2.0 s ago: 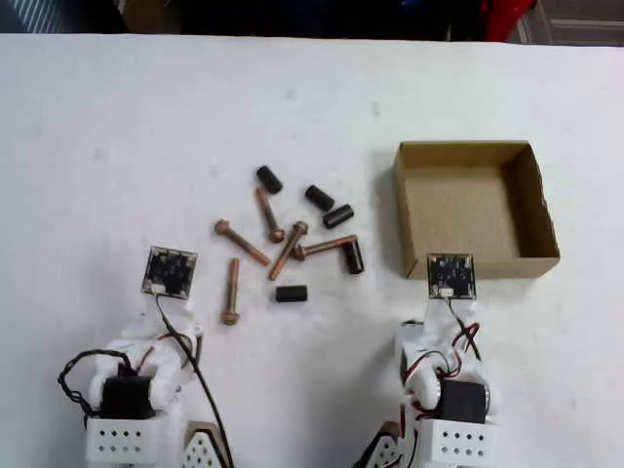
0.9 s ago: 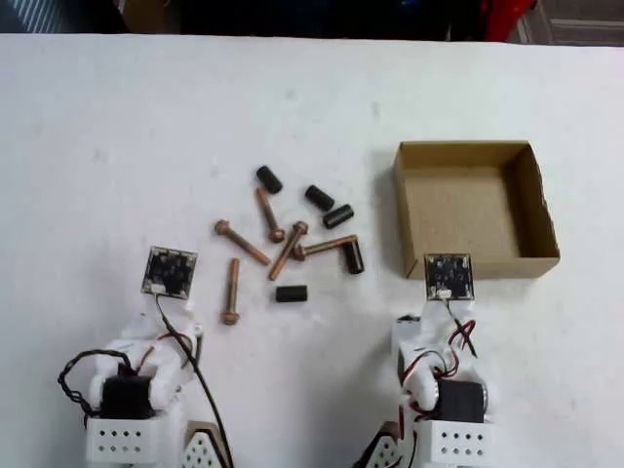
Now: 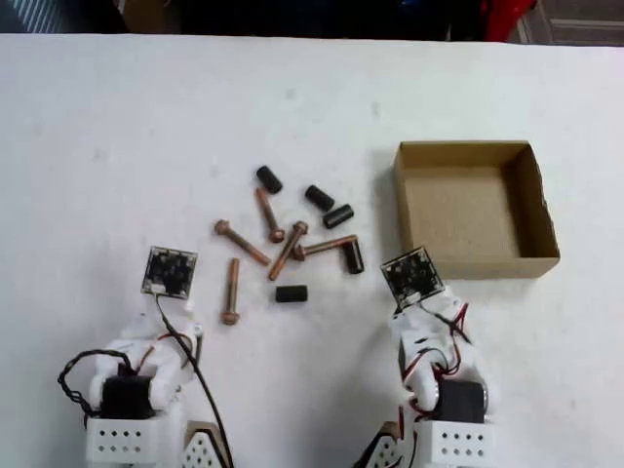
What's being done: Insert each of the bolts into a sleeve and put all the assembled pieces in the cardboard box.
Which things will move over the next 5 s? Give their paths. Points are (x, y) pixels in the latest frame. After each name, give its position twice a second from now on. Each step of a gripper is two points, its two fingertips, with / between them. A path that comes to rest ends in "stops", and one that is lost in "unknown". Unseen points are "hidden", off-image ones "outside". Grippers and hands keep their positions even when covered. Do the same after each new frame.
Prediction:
black sleeve: (353, 256) (353, 256) (353, 256) (353, 256) (353, 256) (359, 255) (364, 249) (365, 243) hidden (356, 282) (353, 281)
right gripper: (398, 311)/(421, 301) (402, 303)/(445, 267) (394, 265)/(433, 240) (360, 254)/(393, 239) (346, 257)/(376, 246) (350, 258)/(372, 250) (355, 252)/(372, 246) (360, 246)/(377, 239) (368, 253)/(385, 244) (347, 284)/(366, 274) (344, 281)/(362, 272)

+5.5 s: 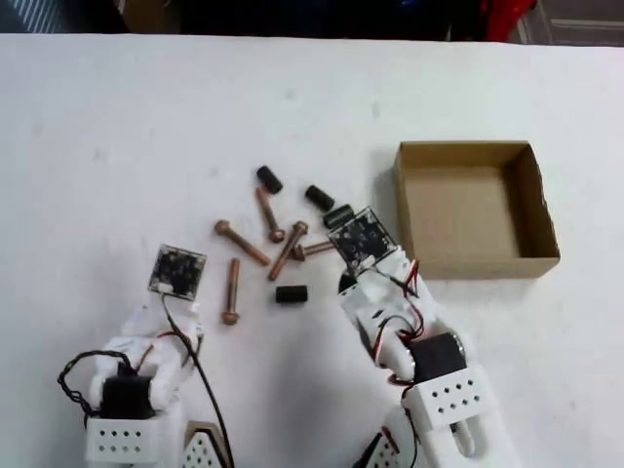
black sleeve: (349, 280) (351, 286) (345, 292) (342, 284) (340, 277) (345, 261) stops
left gripper: (185, 321)/(193, 324) (156, 264)/(161, 267) (130, 237)/(135, 240) (162, 242)/(169, 245) (194, 248)/(203, 250) (210, 220)/(228, 219) (213, 217)/(243, 195) (218, 230)/(246, 202) (222, 239)/(245, 211) (224, 239)/(243, 218) (226, 236)/(243, 223)
right gripper: (341, 279)/(359, 270) (344, 286)/(361, 277) (338, 292)/(355, 283) (335, 284)/(352, 275) (331, 276)/(349, 268) (334, 259)/(354, 253) stops

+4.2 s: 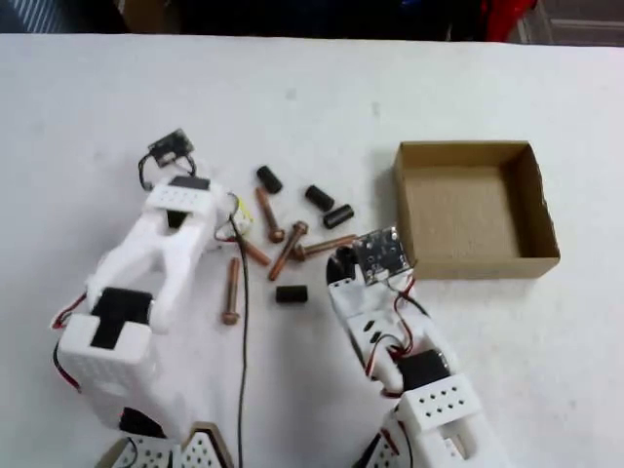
black sleeve: (345, 257) (345, 259) (346, 260) (346, 259) (338, 247) (319, 236) (311, 228) (309, 225) (307, 227) stops
copper bolt: (242, 242) (240, 244) (238, 246) (237, 241) (238, 202) (242, 159) (259, 155) (273, 174) (277, 181) (280, 188) (283, 197)
left gripper: (222, 241)/(244, 214) (224, 238)/(243, 220) (226, 235)/(242, 225) (229, 225)/(243, 223) (233, 185)/(248, 184) (238, 140)/(255, 139) (256, 137)/(278, 140) (272, 158)/(296, 163) (276, 164)/(299, 169) (279, 171)/(302, 175) (282, 181)/(305, 185)
right gripper: (333, 255)/(355, 250) (334, 257)/(355, 251) (334, 259)/(356, 253) (334, 258)/(355, 252) (325, 246)/(347, 238) (305, 237)/(327, 226) (297, 231)/(320, 217) (297, 229)/(319, 212) (295, 230)/(317, 214) stops

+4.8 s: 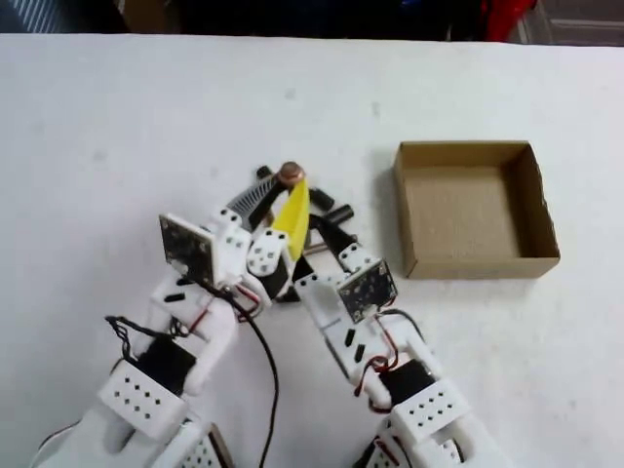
black sleeve: (304, 229) hidden hidden hidden (302, 230) (302, 231) (316, 229) (342, 233) (372, 226) (407, 213) hidden
copper bolt: (282, 192) (285, 205) (289, 217) (289, 218) (290, 219) (297, 225) (316, 224) (342, 226) (372, 219) (407, 205) (435, 197)
left gripper: (281, 175)/(304, 179) (284, 190)/(307, 194) (287, 205)/(309, 209) (285, 207)/(317, 213) (283, 209)/(325, 218) (279, 207)/(333, 227) (262, 185)/(325, 205) (226, 179)/(249, 187) (201, 204)/(208, 206) (183, 249)/(190, 250) (184, 271)/(191, 273)
right gripper: (292, 232)/(313, 216) (292, 234)/(313, 218) (293, 235)/(314, 220) (292, 235)/(314, 220) (292, 235)/(314, 220) (292, 236)/(314, 221) (303, 232)/(327, 219) (329, 232)/(352, 222) (359, 223)/(384, 216) (391, 209)/(418, 204) (423, 186)/(445, 185)

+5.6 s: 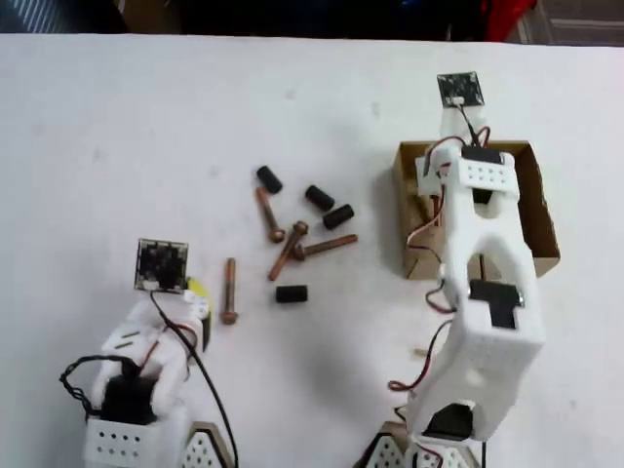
black sleeve: (434, 185) (433, 193) (429, 192) hidden (411, 191) (411, 191) (410, 191) (410, 191) (410, 191) hidden hidden
copper bolt: (435, 193) (435, 199) (430, 199) (423, 202) (413, 203) stops
black sleeve: (337, 216) (337, 216) (337, 216) (337, 216) (337, 216) hidden hidden hidden hidden hidden (348, 200)
right gripper: (425, 186)/(444, 184) (424, 189)/(449, 186) (414, 173)/(441, 169) (356, 184)/(382, 178) (332, 201)/(358, 204) (325, 211)/(351, 217) (326, 213)/(351, 219) (333, 213)/(358, 218) (344, 216)/(369, 213) (347, 215)/(370, 205) (347, 215)/(368, 200)

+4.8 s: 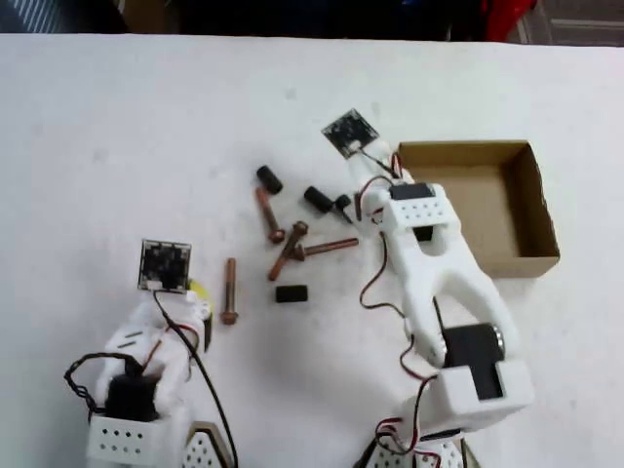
black sleeve: (348, 200) hidden hidden hidden hidden (359, 207) hidden hidden (362, 258) (349, 267) (338, 266)
left gripper: (188, 280)/(194, 282) (188, 280)/(194, 282) (188, 280)/(194, 282) (188, 280)/(194, 282) (188, 280)/(194, 282) (188, 280)/(194, 282) (189, 281)/(194, 283) (190, 286)/(197, 288) (182, 285)/(189, 287) (162, 268)/(169, 270) (163, 259)/(171, 261)
right gripper: (349, 214)/(371, 200) (343, 215)/(365, 200) (337, 216)/(359, 200) (339, 216)/(356, 203) (342, 217)/(356, 205) (354, 207)/(368, 196) (363, 198)/(379, 186) (359, 235)/(377, 221) (353, 258)/(372, 245) (340, 266)/(359, 254) (328, 265)/(348, 255)

